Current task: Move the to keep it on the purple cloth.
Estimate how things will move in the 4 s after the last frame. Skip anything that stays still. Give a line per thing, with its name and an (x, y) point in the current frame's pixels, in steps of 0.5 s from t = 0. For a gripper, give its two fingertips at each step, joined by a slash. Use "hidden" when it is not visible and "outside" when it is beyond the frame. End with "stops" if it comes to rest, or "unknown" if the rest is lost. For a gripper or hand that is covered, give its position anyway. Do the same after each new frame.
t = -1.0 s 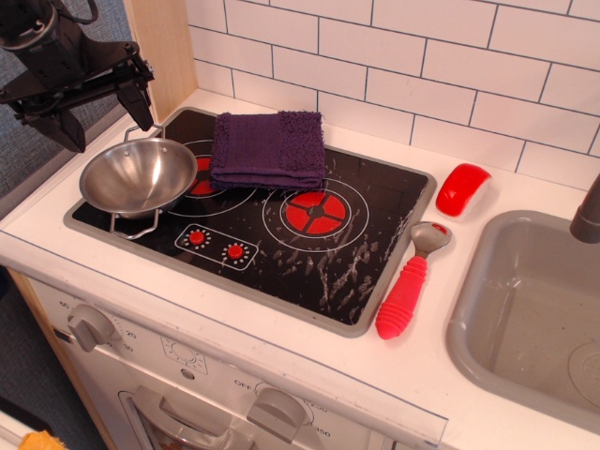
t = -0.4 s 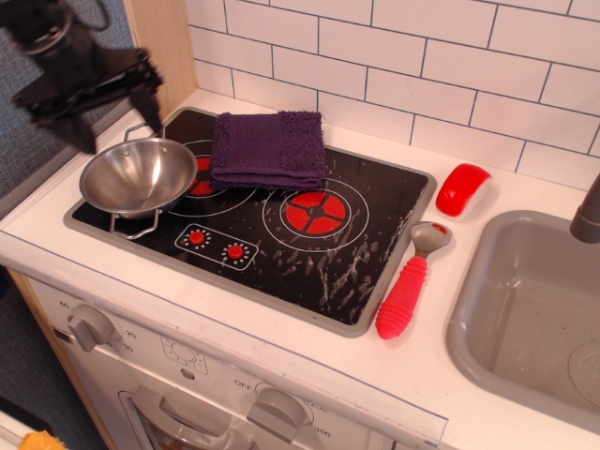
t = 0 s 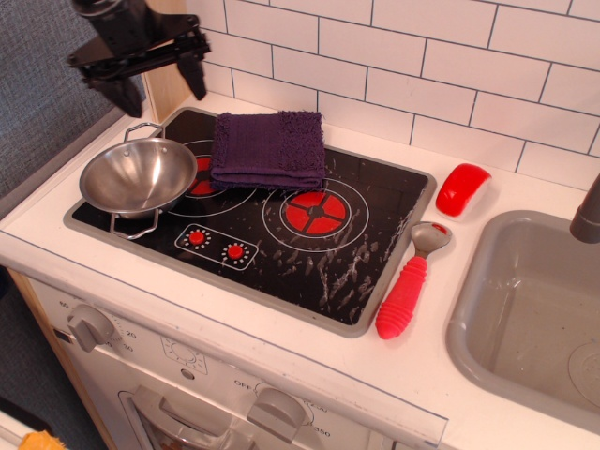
folded purple cloth: (269, 151) (269, 151) (269, 151) (269, 151) (274, 163) (285, 183) (300, 228) (308, 263) (308, 263)
black robot gripper: (137, 116)/(201, 98) (195, 118)/(255, 107) (211, 129)/(270, 120) (228, 140)/(285, 134) (237, 154)/(294, 150) (248, 173)/(306, 169) (259, 218)/(323, 217) (263, 254)/(333, 255) (254, 224)/(327, 225)

